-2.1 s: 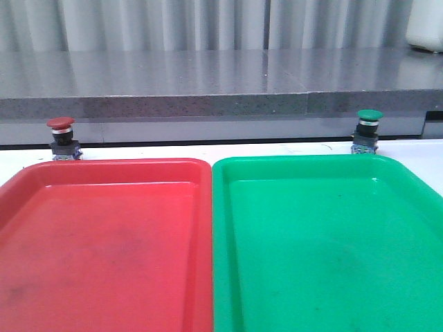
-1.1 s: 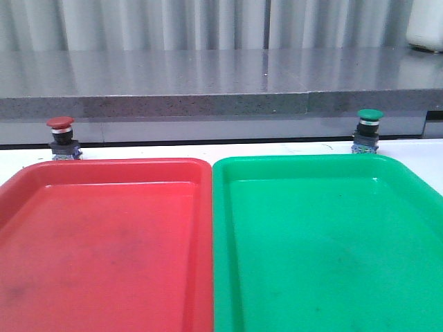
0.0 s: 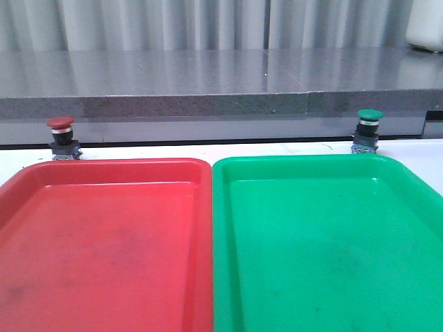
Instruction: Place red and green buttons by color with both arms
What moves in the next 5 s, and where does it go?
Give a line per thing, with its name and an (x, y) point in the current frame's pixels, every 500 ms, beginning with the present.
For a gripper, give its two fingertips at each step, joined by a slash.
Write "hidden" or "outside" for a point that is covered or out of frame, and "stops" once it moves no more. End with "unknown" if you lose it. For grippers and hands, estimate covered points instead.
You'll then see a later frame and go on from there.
red push button: (64, 139) (64, 139) (64, 139) (64, 139) (64, 139) (64, 139) (64, 139) (64, 139) (65, 139) (57, 103) (50, 101)
robot's left gripper: outside outside outside outside outside/(25, 78) (15, 102)/(57, 103) (37, 114)/(76, 115) (43, 127)/(81, 127) (53, 128)/(74, 128) (43, 92)/(64, 92) (20, 43)/(43, 43)

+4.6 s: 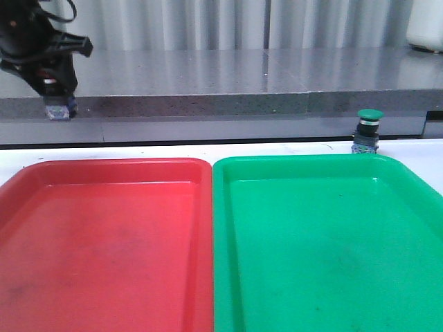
red push button: (55, 93) (48, 103) (41, 113) (38, 145) (48, 181) (57, 205) (59, 211) stops
robot's left gripper: (38, 76)/(59, 76) (18, 42)/(43, 42) (14, 63)/(41, 63) (17, 121)/(45, 122) (37, 155)/(64, 158) (51, 185)/(77, 188) (54, 193)/(81, 196) (44, 177)/(84, 181) outside/(30, 85) outside outside

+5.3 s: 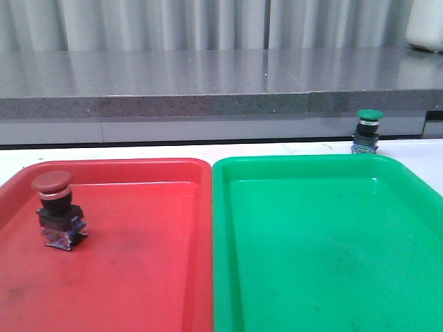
green push button: (367, 132) (367, 132) (367, 132) (367, 132) (367, 132) (367, 132) (367, 132) (371, 131) (394, 92) (398, 89) (380, 132)
robot's right gripper: outside outside outside outside (412, 95)/outside (358, 110)/(400, 111) (343, 128)/(379, 128) (348, 128)/(369, 129) (366, 84)/(389, 85) (357, 74)/(384, 72) (318, 161)/(344, 155)

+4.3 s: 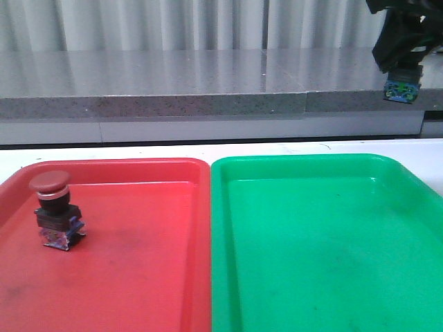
green push button: (406, 71) (388, 113) (370, 156) (352, 198) stops
robot's right gripper: (377, 59)/(403, 59) (327, 135)/(353, 130) (314, 182)/(339, 176) (312, 195)/(337, 188) (308, 196)/(341, 187) (307, 183)/(346, 174) (329, 114)/(372, 105) (400, 60)/outside outside outside outside

